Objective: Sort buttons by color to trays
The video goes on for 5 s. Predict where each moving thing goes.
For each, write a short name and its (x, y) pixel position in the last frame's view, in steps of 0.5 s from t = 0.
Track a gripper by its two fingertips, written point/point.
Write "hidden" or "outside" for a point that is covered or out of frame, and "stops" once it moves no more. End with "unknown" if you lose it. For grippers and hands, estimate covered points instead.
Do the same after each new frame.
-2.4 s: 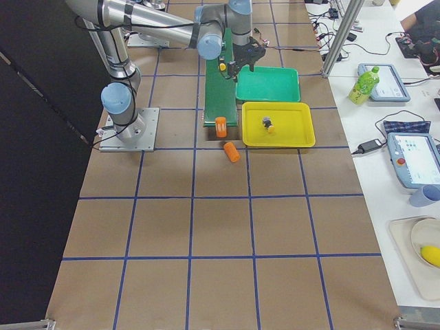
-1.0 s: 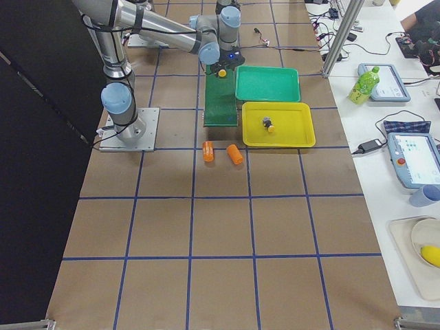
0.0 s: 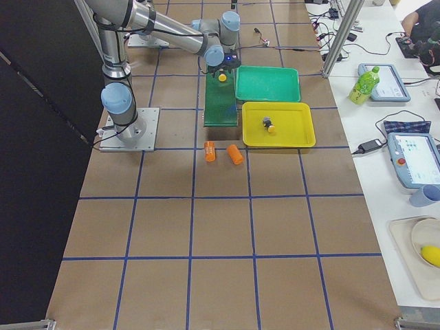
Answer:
yellow push button: (222, 76) (225, 77) (230, 76) (239, 78) (259, 96) (275, 112) (276, 116) stops
green push button: hidden hidden hidden hidden hidden (218, 43) hidden hidden hidden (219, 73) (219, 75)
robot's left gripper: (231, 6)/(232, 14) outside outside outside outside outside outside outside outside outside outside
robot's right gripper: (228, 73)/(213, 76) (228, 74)/(213, 77) (225, 77)/(219, 79) (237, 74)/(231, 76) (261, 92)/(255, 94) (275, 111)/(270, 114) (280, 110)/(270, 118) (271, 87)/(257, 96) (248, 58)/(237, 69) (239, 57)/(234, 70) (233, 65)/(230, 78)

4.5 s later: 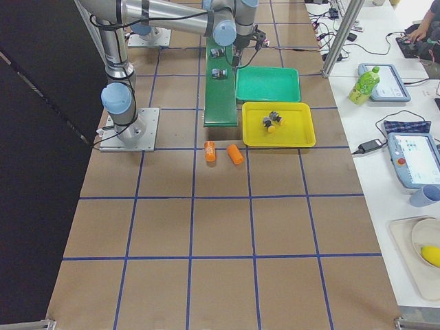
green push button: (219, 73) (219, 75) (219, 78) (221, 78) (223, 77) (236, 81) (261, 90) (267, 92) stops
green push button: (217, 52) hidden hidden hidden hidden hidden (217, 65) (217, 67) (217, 70) (217, 72) (219, 73)
robot's right gripper: (239, 57)/(234, 70) (233, 65)/(230, 78) (229, 68)/(226, 80) (227, 72)/(224, 84) (224, 79)/(223, 85) (241, 73)/(239, 78) (268, 80)/(267, 86) (260, 65)/(257, 78) (230, 59)/(226, 72) (228, 61)/(225, 75) (225, 62)/(223, 75)

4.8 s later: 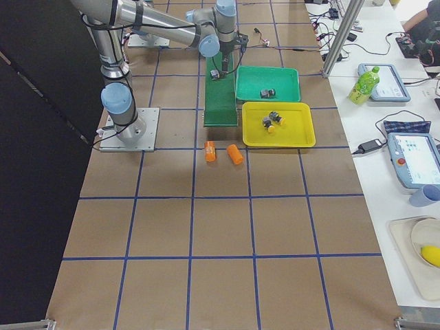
green push button: (217, 74) (221, 73) (224, 73) (228, 72) (248, 73) (269, 74) (271, 77) (271, 80) stops
robot's right gripper: (227, 61)/(225, 74) (219, 67)/(217, 80) (216, 73)/(214, 83) (222, 75)/(221, 80) (248, 64)/(247, 70) (268, 73)/(268, 79) (269, 68)/(269, 79) (252, 59)/(250, 72) (228, 57)/(224, 70) (229, 49)/(225, 63) (227, 49)/(223, 63)

